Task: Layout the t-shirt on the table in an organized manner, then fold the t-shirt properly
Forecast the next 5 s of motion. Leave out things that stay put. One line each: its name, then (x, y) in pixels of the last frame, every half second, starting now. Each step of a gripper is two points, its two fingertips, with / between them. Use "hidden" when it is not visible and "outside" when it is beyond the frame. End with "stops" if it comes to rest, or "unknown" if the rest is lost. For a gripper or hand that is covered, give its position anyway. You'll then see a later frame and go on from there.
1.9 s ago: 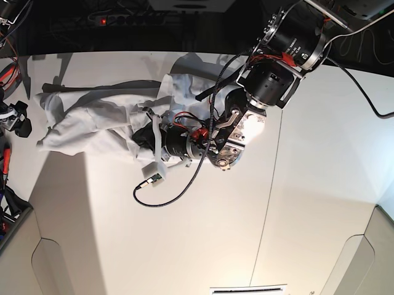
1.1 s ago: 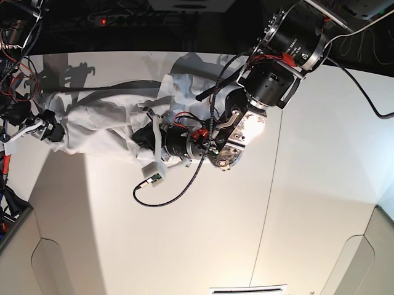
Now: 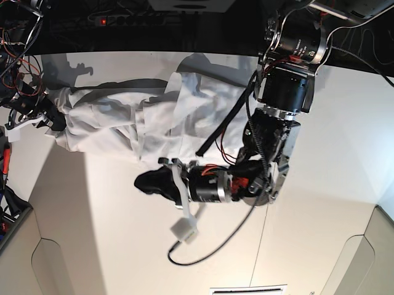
white t-shirt: (156, 120) (162, 123) (172, 128) (195, 127) (215, 124) (229, 121) (234, 120) (239, 120) stops
robot's left gripper: (146, 179)/(145, 178) (231, 149)/(231, 148) (231, 115)/(231, 115) (219, 115)/(219, 115) (219, 115)/(219, 115) (253, 140)/(253, 139) (289, 106)/(288, 106) (275, 105)/(274, 105) (275, 105)/(274, 105) (275, 105)/(274, 105) (273, 114)/(273, 114)
robot's right gripper: (61, 128)/(60, 127) (53, 145)/(52, 144) (94, 166)/(93, 165) (172, 163)/(170, 163) (224, 157)/(222, 157) (223, 155)/(221, 155) (222, 156)/(220, 157) (247, 148)/(244, 149) (254, 146)/(252, 147) (266, 136)/(264, 138) (276, 131)/(274, 132)

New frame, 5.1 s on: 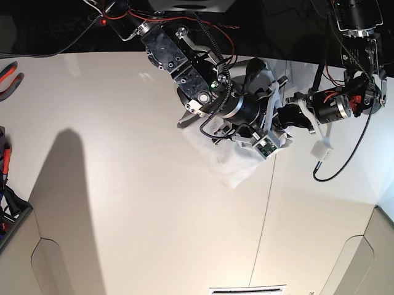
white t-shirt: (237, 123) (237, 123) (226, 124) (209, 130) (200, 132) (197, 132) (195, 135) (186, 145) (194, 143) (211, 136) (221, 131)
robot's left gripper: (275, 119)/(275, 119) (302, 167)/(302, 167) (300, 177)/(300, 177) (301, 175)/(301, 175) (300, 170)/(300, 170) (300, 169)/(300, 169) (300, 169)/(300, 169) (306, 149)/(306, 149) (258, 111)/(257, 111) (257, 117)/(257, 117) (257, 118)/(257, 118)
robot's right gripper: (277, 130)/(273, 133) (294, 115)/(277, 131) (312, 100)/(297, 120) (285, 173)/(261, 193) (88, 213)/(71, 208) (102, 205)/(86, 195) (130, 187)/(112, 181) (112, 193)/(109, 192) (117, 205)/(115, 204) (183, 214)/(180, 214) (245, 139)/(242, 141)

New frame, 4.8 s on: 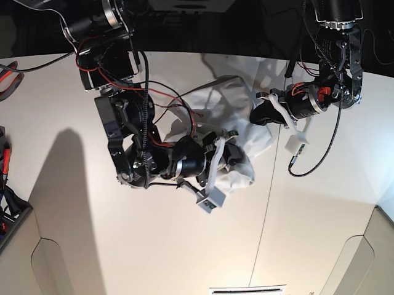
white t-shirt: (220, 132) (221, 130) (221, 130) (219, 130) (218, 127) (217, 127) (216, 127) (216, 127) (215, 127) (210, 132) (212, 134)
robot's left gripper: (257, 118)/(257, 118) (271, 137)/(271, 137) (264, 156)/(264, 156) (237, 142)/(236, 142) (236, 135)/(236, 135) (239, 130)/(238, 130) (238, 130)/(238, 130) (238, 130)/(238, 130) (238, 129)/(238, 129) (236, 128)/(236, 128) (236, 140)/(236, 139)
robot's right gripper: (235, 161)/(232, 163) (240, 130)/(237, 132) (240, 131)/(237, 133) (241, 129)/(238, 131) (242, 124)/(238, 127) (272, 144)/(262, 155) (235, 190)/(226, 197) (206, 193)/(206, 193) (193, 166)/(193, 166) (168, 162)/(168, 162) (168, 161)/(168, 161)

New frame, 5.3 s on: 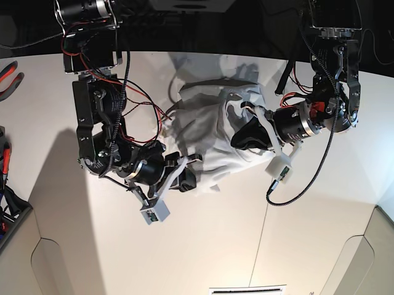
white t-shirt: (215, 134) (216, 132) (216, 132) (220, 132) (162, 150) (103, 168) (75, 173) (68, 168) (65, 164) (62, 161) (60, 159)
robot's left gripper: (238, 140)/(238, 140) (290, 163)/(290, 163) (300, 162)/(300, 162) (300, 163)/(300, 163) (300, 163)/(300, 163) (299, 165)/(299, 165) (298, 166)/(298, 166) (298, 166)/(298, 166) (298, 167)/(297, 167) (301, 157)/(301, 157) (349, 56)/(349, 56)
robot's right gripper: (189, 187)/(189, 187) (219, 176)/(219, 176) (226, 185)/(226, 185) (224, 157)/(224, 157) (193, 175)/(193, 175) (84, 188)/(84, 188) (41, 154)/(41, 154) (28, 159)/(28, 159) (6, 221)/(6, 221) (22, 209)/(22, 209) (27, 78)/(27, 78)

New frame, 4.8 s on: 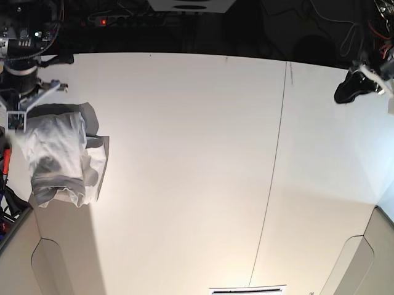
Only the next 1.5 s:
robot's left gripper: (339, 101)/(339, 101) (345, 15)/(345, 15) outside (256, 26)/(256, 26)
robot's right gripper: (16, 127)/(16, 127) (72, 20)/(72, 20) (78, 2)/(78, 2) (118, 40)/(118, 40)

